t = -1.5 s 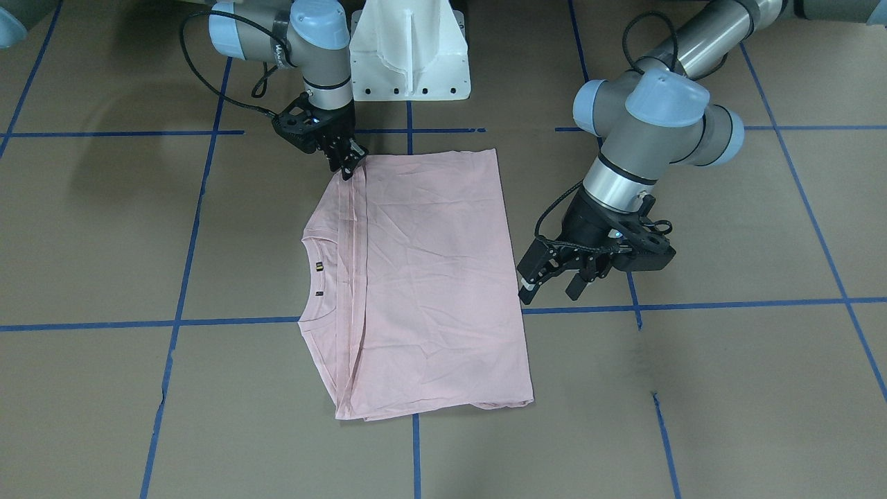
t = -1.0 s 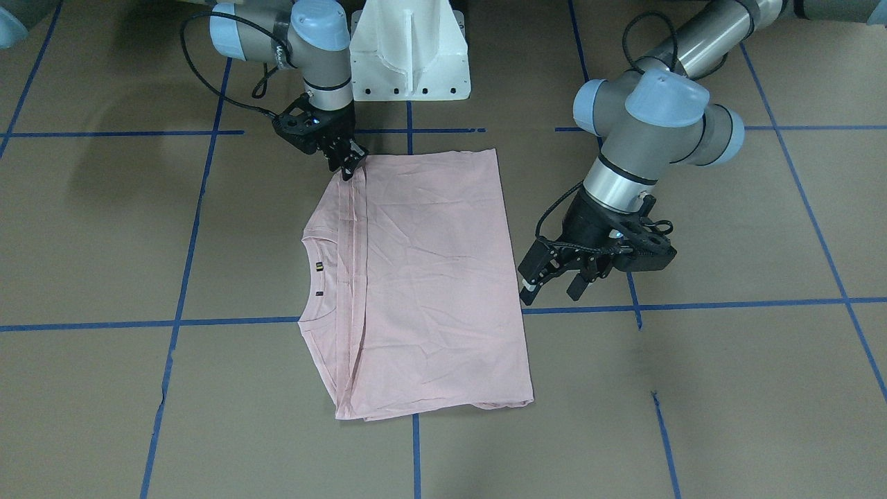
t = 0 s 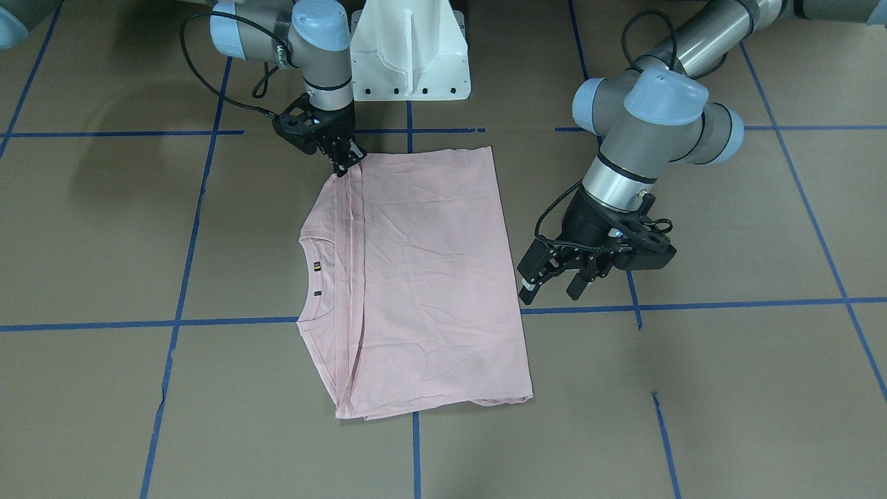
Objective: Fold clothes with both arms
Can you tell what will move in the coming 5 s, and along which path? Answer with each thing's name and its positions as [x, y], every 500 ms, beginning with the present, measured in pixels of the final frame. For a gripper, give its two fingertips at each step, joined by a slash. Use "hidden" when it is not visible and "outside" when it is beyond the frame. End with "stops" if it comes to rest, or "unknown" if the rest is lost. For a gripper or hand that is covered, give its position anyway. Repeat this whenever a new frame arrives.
pink t-shirt: [413, 281] [413, 281] [413, 281] [413, 281] [413, 281] [413, 281] [413, 281] [412, 276] [411, 263] [412, 269] [415, 292]
robot's left gripper: [569, 298]/[524, 302] [539, 224]/[499, 228] [503, 162]/[468, 171] [507, 152]/[477, 162] [503, 150]/[476, 160] [500, 149]/[475, 157] [493, 149]/[476, 155] [483, 150]/[482, 150] [478, 126]/[477, 126] [479, 140]/[479, 140] [505, 226]/[505, 226]
robot's right gripper: [342, 176]/[341, 176] [344, 173]/[343, 172] [343, 172]/[343, 172] [343, 173]/[342, 173] [343, 173]/[342, 173] [342, 173]/[342, 173] [342, 174]/[342, 173] [342, 174]/[342, 173] [341, 161]/[340, 161] [326, 160]/[325, 160] [333, 244]/[333, 244]

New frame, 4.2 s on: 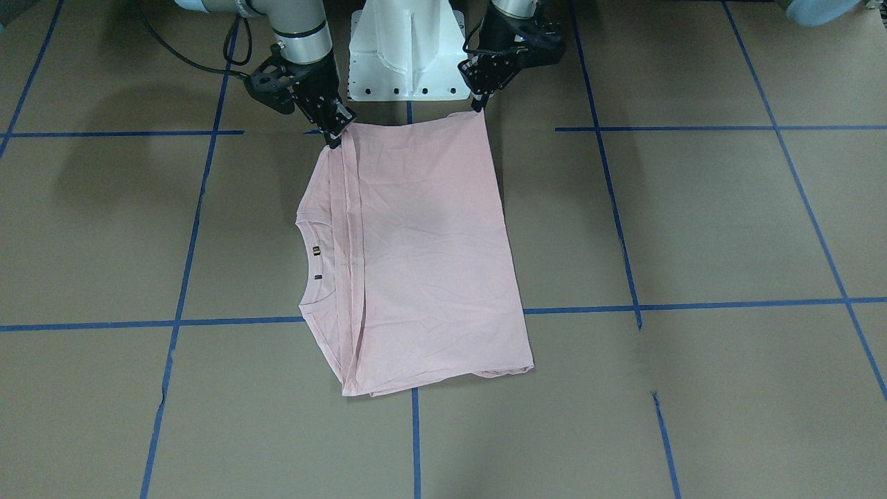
pink t-shirt: [410, 256] [414, 280] [417, 304] [419, 315] stops
robot's left gripper: [476, 113]/[476, 113] [491, 181]/[490, 181] [513, 258]/[512, 258] [522, 314]/[521, 315] [589, 384]/[559, 387] [647, 375]/[591, 371] [837, 351]/[774, 332] outside outside outside outside
robot's right gripper: [335, 148]/[334, 148] [324, 195]/[324, 195] [343, 288]/[343, 288] [346, 348]/[345, 347] [322, 416]/[303, 402] [220, 443]/[172, 416] outside outside outside outside outside

